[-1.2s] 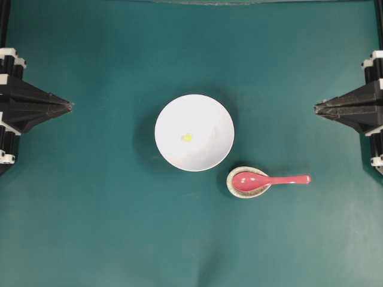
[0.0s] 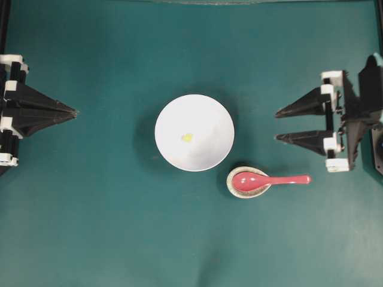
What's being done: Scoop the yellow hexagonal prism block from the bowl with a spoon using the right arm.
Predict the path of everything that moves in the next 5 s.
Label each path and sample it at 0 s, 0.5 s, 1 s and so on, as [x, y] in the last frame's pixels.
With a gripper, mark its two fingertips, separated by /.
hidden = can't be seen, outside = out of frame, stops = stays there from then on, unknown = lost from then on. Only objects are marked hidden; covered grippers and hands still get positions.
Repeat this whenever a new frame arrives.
red spoon: [267, 181] [267, 181] [267, 181] [267, 181] [267, 181] [266, 182] [265, 183] [252, 165] [239, 133] [227, 132] [218, 136]
robot's right gripper: [281, 145]/[280, 106] [273, 173]/[270, 138] [280, 194]/[276, 160] [281, 197]/[278, 164] [280, 197]/[278, 164] [279, 191]/[277, 171] [280, 192]/[277, 172] [267, 176]/[266, 155] [255, 139]/[258, 120] [239, 140]/[242, 121] [228, 142]/[233, 124]

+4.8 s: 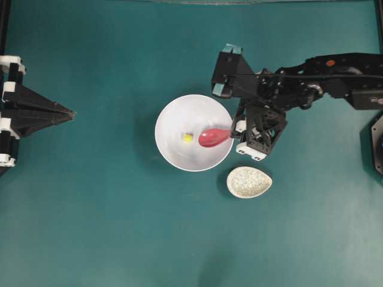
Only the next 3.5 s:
red spoon: [221, 136] [214, 137] [201, 132] [191, 125] [187, 122] [183, 117] [185, 107] [203, 97]
yellow hexagonal prism block: [187, 138] [187, 138] [176, 132] [165, 125] [163, 123] [163, 118] [163, 109] [184, 98]
robot's right gripper: [232, 142]/[236, 124] [222, 142]/[227, 124] [208, 136]/[212, 118] [198, 129]/[202, 110] [195, 126]/[200, 107] [192, 124]/[196, 105] [201, 113]/[205, 91] [229, 103]/[232, 81]

